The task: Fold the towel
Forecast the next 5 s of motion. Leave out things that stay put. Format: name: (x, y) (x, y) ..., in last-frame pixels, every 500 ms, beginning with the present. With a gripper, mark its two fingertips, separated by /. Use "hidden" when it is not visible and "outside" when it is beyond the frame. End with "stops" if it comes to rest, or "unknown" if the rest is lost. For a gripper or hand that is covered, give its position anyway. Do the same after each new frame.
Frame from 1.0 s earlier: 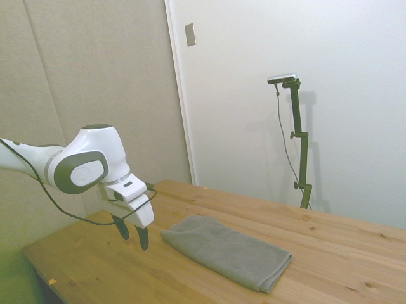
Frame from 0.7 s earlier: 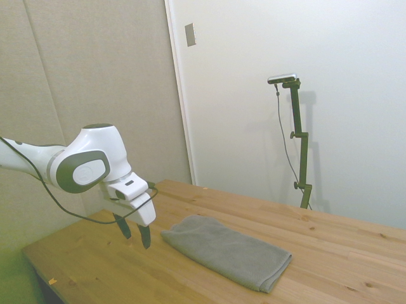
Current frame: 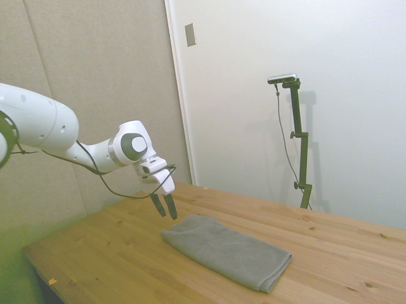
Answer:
gray towel: (228, 251) (228, 251) (228, 251) (229, 252) (230, 252) (230, 252) (230, 252) (223, 248) (219, 243) (226, 245) (237, 251)
gripper: (174, 215)/(164, 213) (177, 217)/(169, 219) (178, 222)/(170, 225) (191, 227)/(183, 230) (194, 227)/(186, 229) (193, 228)/(185, 230) (189, 230)/(185, 231) (176, 222)/(176, 222) (181, 208)/(181, 208) (210, 211)/(210, 211) (235, 219)/(235, 219)

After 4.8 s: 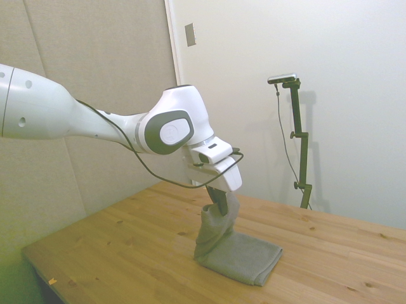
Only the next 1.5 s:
gray towel: (233, 247) (243, 257) (252, 262) (259, 265)
gripper: (225, 214)/(225, 214) (248, 231)/(248, 231) (264, 249)/(264, 249) (277, 247)/(275, 245)

